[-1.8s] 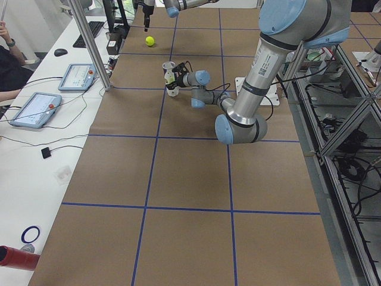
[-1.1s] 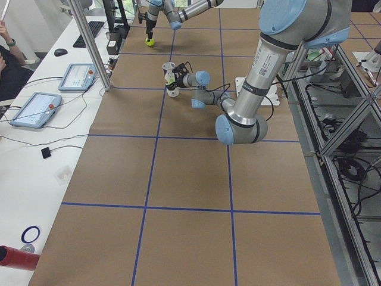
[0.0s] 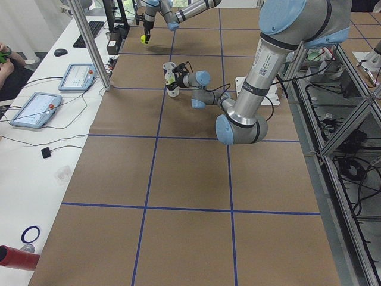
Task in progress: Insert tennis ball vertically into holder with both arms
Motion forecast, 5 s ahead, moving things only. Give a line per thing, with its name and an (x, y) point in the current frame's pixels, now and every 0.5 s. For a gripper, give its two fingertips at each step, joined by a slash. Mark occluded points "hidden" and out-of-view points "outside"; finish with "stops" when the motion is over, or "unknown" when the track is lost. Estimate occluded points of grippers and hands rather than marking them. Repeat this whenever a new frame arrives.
yellow tennis ball: (145, 39) (151, 44) (157, 49) (163, 55) (166, 59) (169, 63) (169, 64) (169, 64) (169, 66) (171, 77) (172, 88)
robot's right gripper: (145, 43)/(145, 38) (138, 40)/(140, 38) (151, 51)/(154, 50) (161, 57)/(164, 56) (165, 62)/(168, 61) (165, 61)/(170, 59) (166, 59)/(170, 57) (165, 57)/(167, 56) (167, 60)/(167, 60) (169, 63)/(169, 63) (166, 58)/(166, 58)

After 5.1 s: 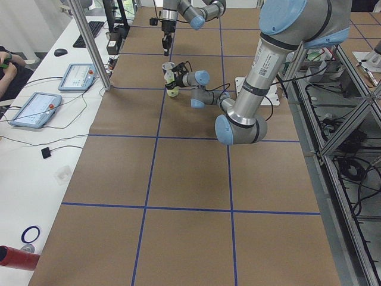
robot's left gripper: (166, 86)/(174, 80) (166, 86)/(175, 80) (166, 85)/(176, 79) (169, 90)/(179, 83) (174, 97)/(184, 90) (185, 99)/(196, 91) (167, 116)/(177, 105) (140, 143)/(149, 130) (124, 163)/(133, 148) (141, 179)/(149, 161) (158, 210)/(164, 190)
robot's right gripper: (165, 56)/(165, 56) (162, 53)/(164, 52) (159, 48)/(164, 47) (158, 45)/(162, 44) (156, 42)/(161, 41) (155, 36)/(160, 35) (157, 27)/(160, 25) (166, 21)/(167, 17) (180, 11)/(178, 7) (186, 8)/(185, 3) (187, 4)/outside

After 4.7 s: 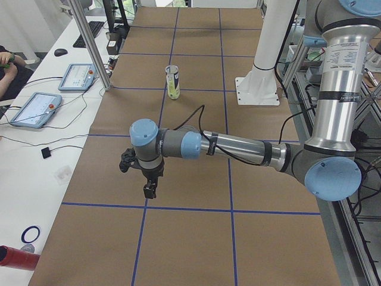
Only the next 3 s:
robot's left gripper: (153, 195)/(160, 175) (158, 208)/(164, 188) (157, 199)/(163, 179) stops

